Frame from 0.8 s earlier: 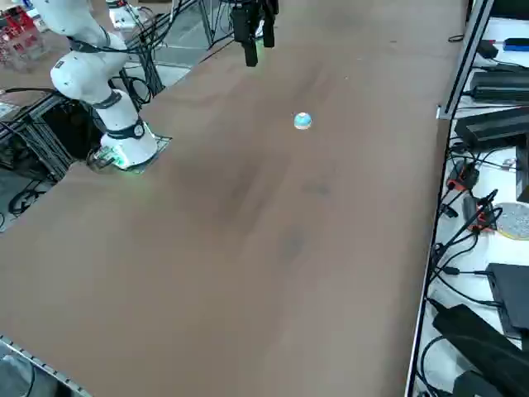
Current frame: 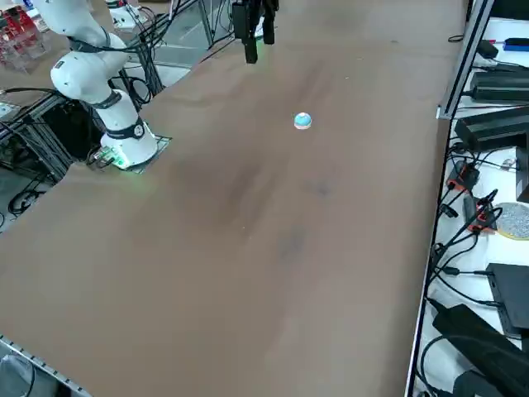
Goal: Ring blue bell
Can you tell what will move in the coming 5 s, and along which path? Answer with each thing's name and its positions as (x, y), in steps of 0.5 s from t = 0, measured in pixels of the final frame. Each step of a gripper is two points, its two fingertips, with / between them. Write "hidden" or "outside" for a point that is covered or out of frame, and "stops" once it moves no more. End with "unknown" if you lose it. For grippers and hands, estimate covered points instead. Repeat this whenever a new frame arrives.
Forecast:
gripper: (251, 64)/(268, 46) (251, 60)/(268, 42) (251, 61)/(265, 46) (256, 58)/(257, 58) (258, 61)/(259, 61) (273, 61)/(274, 61) (296, 77)/(296, 77) (303, 88)/(303, 88) (301, 102)/(301, 102) (303, 110)/(303, 110) (302, 112)/(302, 112)

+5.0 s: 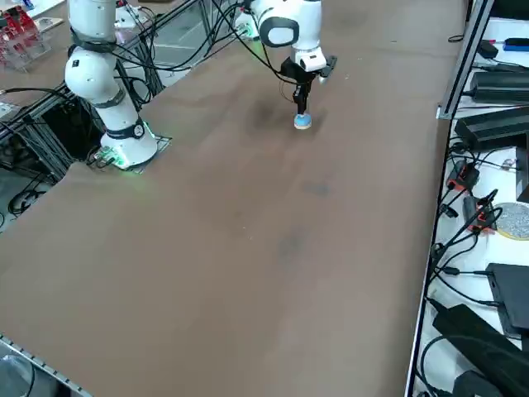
gripper: (302, 112)/(302, 112) (303, 112)/(303, 112) (303, 113)/(303, 112) (303, 113)/(303, 113) (303, 116)/(303, 116) (304, 116)/(304, 116) (304, 116)/(304, 115) (306, 99)/(306, 99) (305, 74)/(305, 73) (301, 72)/(306, 67) (289, 84)/(307, 65)

